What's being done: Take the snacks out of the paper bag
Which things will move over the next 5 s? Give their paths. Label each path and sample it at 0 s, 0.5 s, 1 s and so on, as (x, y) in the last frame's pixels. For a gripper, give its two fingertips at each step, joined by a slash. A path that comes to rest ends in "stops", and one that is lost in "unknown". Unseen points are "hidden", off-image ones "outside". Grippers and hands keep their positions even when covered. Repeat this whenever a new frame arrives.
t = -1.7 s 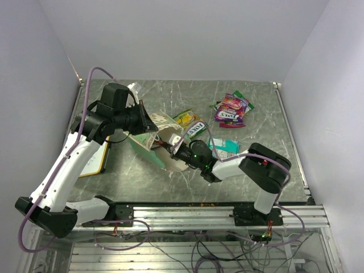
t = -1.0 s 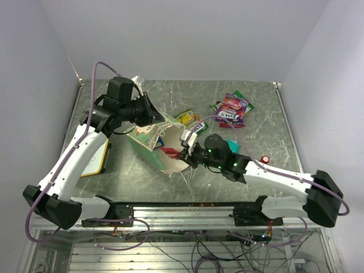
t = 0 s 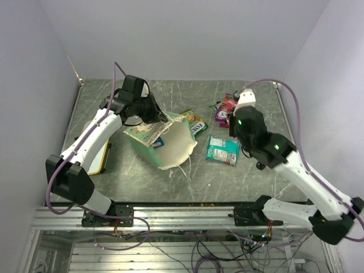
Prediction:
green paper bag: (161, 141) (162, 142) (163, 142) (163, 142) (163, 142) (164, 144) (167, 149) (163, 151) (160, 149) (157, 148) (154, 145)
small red snack packet: hidden (235, 147) (234, 147) (227, 147) (224, 146) stops
robot's left gripper: (167, 119)/(167, 119) (165, 121)/(165, 121) (161, 123)/(161, 123) (159, 126)/(159, 126) (159, 127)/(159, 127) (162, 131)/(162, 131) (161, 146)/(161, 146) (162, 143)/(162, 143) (164, 136)/(164, 136) (168, 133)/(168, 133) (169, 135)/(169, 135)
robot's right gripper: (232, 120)/(233, 120) (236, 143)/(237, 143) (234, 144)/(235, 144) (223, 148)/(227, 147) (205, 140)/(222, 138) (205, 152)/(220, 151) (191, 145)/(204, 140) (186, 173)/(188, 158) (169, 175)/(168, 165) (162, 162)/(162, 157) (160, 153)/(162, 148)

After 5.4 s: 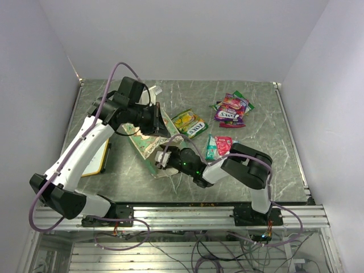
green paper bag: (154, 144) (158, 148) (161, 151) (160, 146) (156, 145) (157, 142) (154, 140) (146, 132) (151, 145) stops
robot's left gripper: (170, 136)/(170, 136) (173, 145)/(173, 145) (178, 146)/(178, 146) (174, 132)/(174, 132) (173, 127)/(173, 127) (175, 127)/(175, 127) (174, 126)/(174, 126) (167, 109)/(167, 109) (166, 141)/(166, 141) stops
robot's right gripper: (156, 154)/(159, 146) (163, 170)/(168, 162) (174, 171)/(181, 161) (173, 168)/(181, 159) (160, 151)/(170, 144) (153, 138)/(162, 133) (143, 125)/(150, 121) (133, 108)/(140, 104) (160, 150)/(169, 142) (161, 157)/(165, 144) (155, 154)/(156, 145)

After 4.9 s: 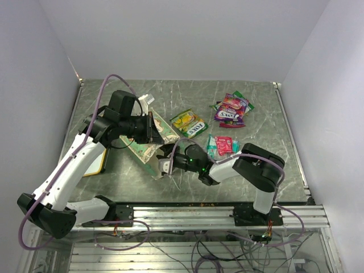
green paper bag: (150, 144) (148, 142) (143, 140) (144, 142) (144, 144) (143, 142) (139, 142) (133, 142) (143, 142) (161, 149) (170, 150)
robot's left gripper: (164, 141)/(164, 141) (165, 143)/(165, 143) (168, 140)/(168, 140) (169, 144)/(169, 144) (170, 143)/(170, 143) (170, 143)/(170, 143) (170, 143)/(170, 143) (170, 146)/(170, 146) (168, 145)/(168, 145) (167, 142)/(167, 142) (171, 127)/(171, 127)
robot's right gripper: (156, 155)/(157, 146) (149, 149)/(150, 141) (145, 145)/(148, 136) (148, 143)/(152, 135) (143, 149)/(150, 139) (136, 144)/(146, 135) (132, 144)/(143, 136) (124, 145)/(133, 136) (135, 140)/(135, 139) (159, 152)/(159, 151) (165, 152)/(166, 151)

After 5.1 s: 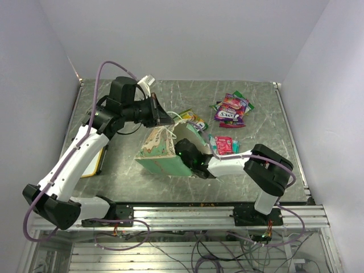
green paper bag: (172, 150) (171, 149) (173, 151) (163, 139) (149, 126) (156, 137) (158, 139) (154, 142) (170, 135) (163, 138) (161, 141)
robot's left gripper: (174, 122)/(174, 122) (169, 111)/(169, 111) (161, 114)/(161, 114) (160, 92)/(160, 92) (162, 111)/(162, 111) (163, 128)/(163, 128) (163, 133)/(163, 133) (172, 166)/(172, 166) (176, 145)/(176, 145) (159, 141)/(159, 141) (166, 145)/(166, 145)
robot's right gripper: (165, 155)/(166, 154) (174, 150)/(174, 149) (184, 138)/(185, 137) (183, 137)/(184, 136) (167, 149)/(167, 149) (163, 158)/(166, 151) (172, 162)/(177, 151) (194, 155)/(205, 148) (194, 154)/(205, 147) (194, 155)/(204, 147) (179, 171)/(181, 159)

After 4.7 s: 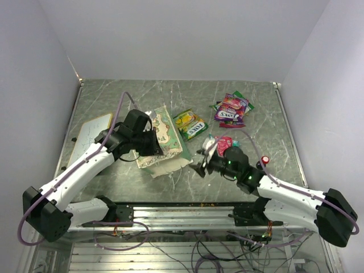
green paper bag: (162, 142) (161, 140) (158, 138) (150, 140) (141, 151) (138, 154) (138, 152) (137, 154) (135, 156) (132, 158) (135, 159)
robot's left gripper: (162, 153)/(162, 153) (167, 142)/(167, 142) (169, 135)/(169, 135) (173, 136)/(173, 136) (176, 139)/(176, 139) (179, 137)/(179, 137) (185, 120)/(185, 120) (185, 123)/(185, 123) (182, 134)/(182, 134) (183, 141)/(183, 141) (186, 140)/(186, 140)
robot's right gripper: (189, 165)/(196, 152) (167, 162)/(168, 156) (154, 149)/(157, 144) (150, 144)/(154, 138) (144, 148)/(150, 139) (144, 163)/(149, 153) (140, 162)/(145, 151) (137, 164)/(142, 152) (135, 174)/(133, 161) (129, 174)/(125, 164) (130, 164)/(130, 162)

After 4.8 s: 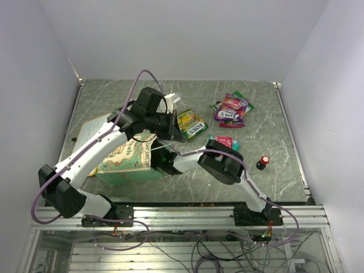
green paper bag: (131, 160) (143, 157) (155, 157) (169, 164) (179, 159) (175, 155) (170, 152) (167, 152) (161, 150) stops
small blue snack packet: hidden hidden hidden hidden hidden (195, 126) (213, 111) (224, 128) (231, 140) stops
robot's left gripper: (185, 141)/(185, 141) (185, 138)/(185, 138) (175, 132)/(175, 132) (174, 136)/(174, 136) (170, 128)/(170, 128) (160, 115)/(160, 115) (144, 114)/(144, 114) (131, 120)/(142, 117) (113, 109)/(135, 102) (96, 87)/(120, 78) (57, 73)/(82, 63)
robot's right gripper: (128, 168)/(127, 165) (143, 156)/(143, 155) (163, 160)/(163, 159) (169, 157)/(169, 156) (181, 145)/(181, 144) (198, 140)/(199, 138) (226, 106)/(227, 106) (229, 139)/(230, 139) (219, 135)/(240, 133) (232, 89)/(257, 91) (280, 70)/(305, 75)

